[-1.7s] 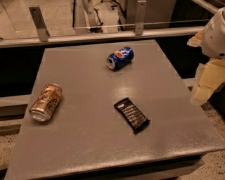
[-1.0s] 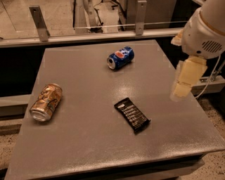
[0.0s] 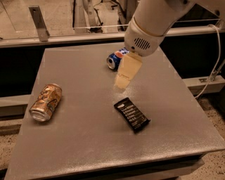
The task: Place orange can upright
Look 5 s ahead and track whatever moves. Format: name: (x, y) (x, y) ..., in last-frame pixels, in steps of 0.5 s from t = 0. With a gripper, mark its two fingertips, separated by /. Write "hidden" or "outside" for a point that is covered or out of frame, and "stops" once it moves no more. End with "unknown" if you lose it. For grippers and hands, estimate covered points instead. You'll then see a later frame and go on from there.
robot gripper: (118, 91)/(129, 42) (106, 87)/(119, 40) (81, 81)/(101, 40) (55, 76)/(85, 44) (39, 78)/(84, 54) (34, 80)/(82, 57) (28, 82)/(80, 60) (21, 89)/(76, 69) (17, 95)/(73, 77) (15, 102)/(72, 84) (16, 107)/(73, 89)

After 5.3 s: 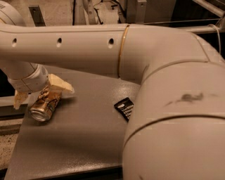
orange can: (46, 102) (47, 100) (48, 98) (50, 92) (52, 81) (59, 72) (70, 65) (76, 64) (96, 58) (120, 54) (133, 55)
robot gripper: (16, 108)/(73, 92) (24, 104)/(70, 91) (31, 99)/(66, 90) (37, 92)/(64, 86) (38, 81)/(65, 75) (44, 69)/(68, 65) (55, 60)/(77, 57) (61, 59)/(82, 55) (81, 51)/(98, 47) (105, 47)/(118, 42) (119, 49)/(130, 43)

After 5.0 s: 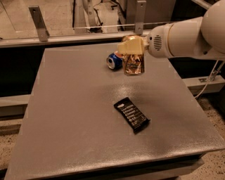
orange can: (133, 55) (132, 55) (136, 50) (141, 47) (142, 50) (142, 54) (143, 57) (143, 58) stops
robot gripper: (119, 49)/(130, 43) (117, 49)/(129, 43) (122, 45)/(134, 37) (128, 44)/(141, 33) (130, 50)/(142, 37) (132, 56)/(144, 40) (133, 59)/(145, 43) (133, 61)/(147, 43) (134, 64)/(149, 42) (134, 67)/(151, 40) (137, 73)/(157, 39)

